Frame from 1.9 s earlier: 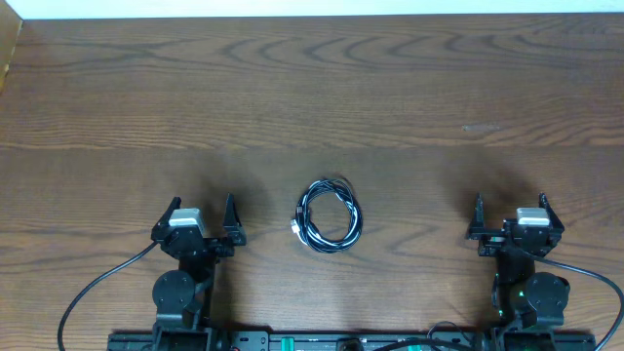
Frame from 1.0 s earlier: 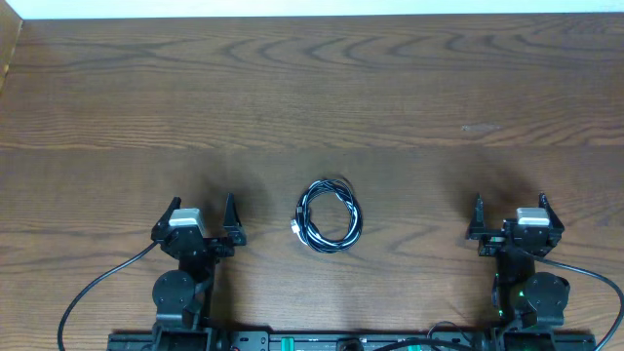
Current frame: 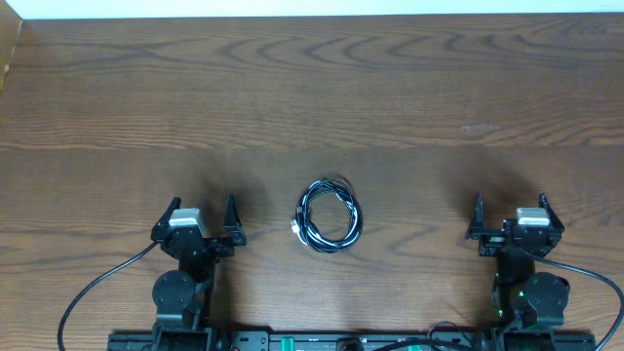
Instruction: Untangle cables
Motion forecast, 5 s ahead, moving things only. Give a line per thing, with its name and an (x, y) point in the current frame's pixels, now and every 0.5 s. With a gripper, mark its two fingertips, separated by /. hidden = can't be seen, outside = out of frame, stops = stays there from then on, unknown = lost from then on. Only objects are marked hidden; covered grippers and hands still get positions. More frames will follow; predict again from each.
white cable: (326, 216) (326, 216) (326, 216) (326, 216) (326, 216) (325, 217) (324, 217) (333, 209) (349, 196) (364, 183) (365, 175)
long black cable: (330, 214) (330, 214) (330, 214) (330, 214) (330, 214) (329, 214) (329, 214) (335, 203) (345, 183) (355, 164) (357, 161)
short black cable: (330, 215) (330, 215) (330, 215) (330, 215) (330, 215) (329, 215) (329, 215) (334, 207) (344, 192) (354, 177) (356, 172)
robot's left gripper: (181, 198)/(231, 195) (182, 199)/(231, 195) (196, 177)/(243, 176) (219, 172)/(265, 170) (219, 213)/(267, 206) (206, 224)/(257, 214) (206, 226)/(257, 218) (205, 229)/(257, 221) (212, 220)/(262, 213) (251, 196)/(293, 209) (286, 196)/(317, 215)
robot's right gripper: (478, 195)/(536, 196) (478, 195)/(536, 196) (473, 187)/(520, 176) (440, 164)/(481, 162) (368, 227)/(409, 221) (328, 212)/(361, 206) (349, 201)/(349, 201) (345, 179)/(345, 179) (374, 124)/(374, 124) (362, 111)/(362, 111) (364, 110)/(364, 110)

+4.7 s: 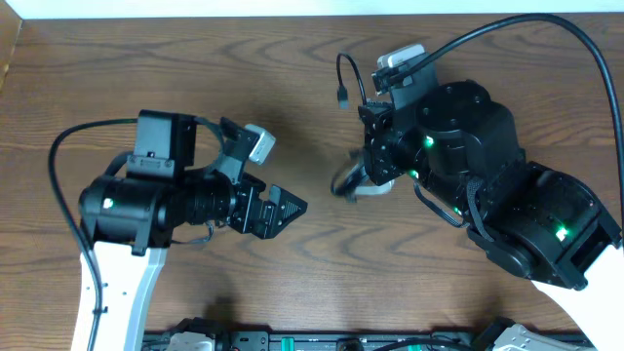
white cable: (371, 177) (361, 173) (358, 176) (374, 201) hidden hidden hidden (314, 160) (337, 170) (367, 204) (356, 218)
long black cable: (359, 156) (355, 165) (357, 177) (373, 198) (375, 190) (379, 190) (349, 177) (310, 162) (324, 174) (347, 188) (349, 200)
short black cable: (358, 171) (354, 173) (356, 181) (373, 200) (372, 193) (372, 193) (343, 179) (307, 163) (318, 174) (330, 185) (330, 191)
robot's left gripper: (266, 187)/(305, 206) (290, 203)/(320, 225) (274, 213)/(310, 243) (271, 215)/(310, 246) (270, 214)/(310, 245) (250, 187)/(299, 214) (242, 202)/(291, 231) (231, 207)/(284, 232) (235, 198)/(287, 221) (236, 197)/(288, 220) (241, 202)/(291, 228)
robot's right gripper: (363, 111)/(363, 111) (352, 107)/(352, 107) (327, 134)/(380, 117) (348, 183)/(396, 167) (348, 227)/(368, 210) (334, 214)/(352, 201) (339, 203)/(339, 203) (310, 114)/(310, 114) (374, 119)/(374, 119) (453, 144)/(491, 153) (360, 214)/(400, 187)

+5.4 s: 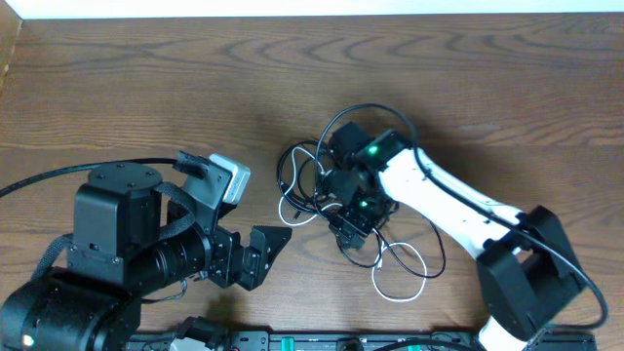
white cable: (349, 228) (348, 229) (348, 229) (348, 232) (348, 233) (347, 235) (335, 216) (331, 209) stops
robot's left gripper: (238, 205)/(289, 234) (237, 209)/(288, 238) (237, 210)/(288, 238) (237, 211)/(288, 239) (237, 212)/(288, 240) (237, 213)/(288, 241) (237, 213)/(288, 241) (238, 207)/(289, 235) (165, 208)/(233, 216) (152, 225)/(221, 228) (152, 229)/(220, 232)
robot's right gripper: (341, 245)/(363, 218) (336, 228)/(341, 222) (326, 208)/(334, 202) (336, 204)/(336, 204) (339, 205)/(340, 204) (347, 215)/(347, 215) (341, 101)/(341, 101) (381, 127)/(392, 120) (338, 211)/(363, 179) (319, 254)/(329, 216) (296, 228)/(306, 209)

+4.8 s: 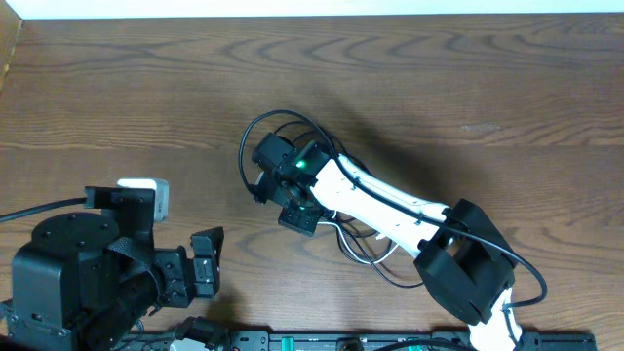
white cable: (332, 210) (332, 210) (332, 207) (332, 175) (349, 121) (395, 119) (442, 117) (510, 140) (536, 140) (573, 94) (610, 115)
long black cable: (351, 202) (351, 202) (351, 201) (347, 201) (344, 203) (348, 203) (352, 203) (382, 201) (411, 202) stops
short black cable: (341, 197) (341, 197) (341, 197) (339, 197) (338, 201) (344, 204) (349, 207) (375, 214) (399, 221) stops
robot's right gripper: (295, 229)/(305, 207) (300, 230)/(308, 215) (302, 208)/(302, 208) (294, 106)/(294, 106) (410, 28)/(410, 28) (439, 61)/(439, 61) (407, 89)/(407, 89) outside (569, 54)/(569, 54) outside outside

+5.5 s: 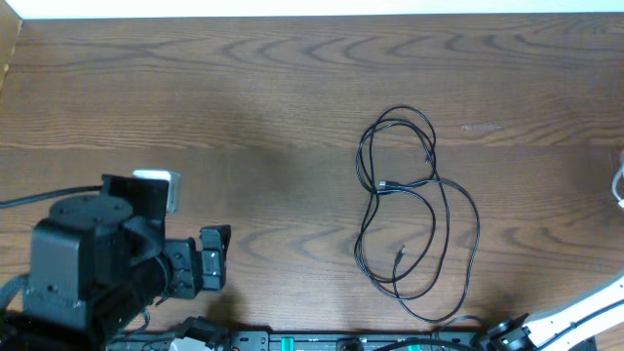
long black cable: (412, 203) (412, 203) (412, 203) (412, 203) (412, 203) (412, 203) (412, 203) (412, 205) (392, 138) (385, 84) (438, 140)
short black cable: (400, 221) (400, 221) (400, 221) (400, 221) (400, 221) (400, 221) (400, 221) (400, 223) (378, 170) (356, 134) (357, 201)
robot's left gripper: (160, 226)/(227, 230) (168, 214)/(234, 219) (166, 205)/(233, 208) (166, 203)/(233, 210) (166, 203)/(233, 210) (166, 203)/(233, 210) (166, 203)/(233, 210) (170, 204)/(236, 211) (170, 204)/(236, 212) (179, 194)/(244, 202) (221, 177)/(276, 196)
robot's right gripper: outside (587, 98)/(613, 132) (398, 114)/(433, 102) (385, 156)/(413, 133) (371, 131)/(412, 124) (364, 127)/(404, 147) (361, 129)/(381, 144) (368, 148)/(383, 157) (339, 69)/(339, 69) outside (528, 13)/(528, 13)

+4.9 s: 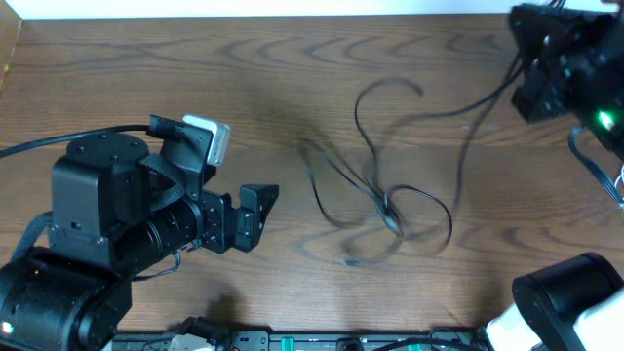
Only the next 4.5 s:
long black cable: (434, 141) (453, 132) (465, 126) (452, 129) (418, 146) (414, 151) (425, 149) (434, 151) (457, 147) (483, 141)
short black cable: (353, 202) (372, 196) (387, 192) (385, 193) (355, 204) (338, 211) (338, 212) (338, 212) (298, 172) (249, 122)
robot's left gripper: (215, 171)/(275, 190) (269, 185)/(308, 213) (318, 161)/(345, 196) (351, 127)/(366, 167) (378, 143)/(384, 167) (364, 160)/(372, 184) (322, 139)/(336, 164) (320, 152)/(329, 177) (321, 163)/(322, 164) (140, 90)/(142, 90)
robot's right gripper: (510, 17)/(510, 17) (523, 0)/(523, 0) (518, 41)/(518, 41) (450, 76)/(450, 76) (375, 144)/(375, 144) (395, 119)/(395, 119) (420, 95)/(420, 95) (451, 112)/(451, 112) (444, 103)/(444, 103) outside

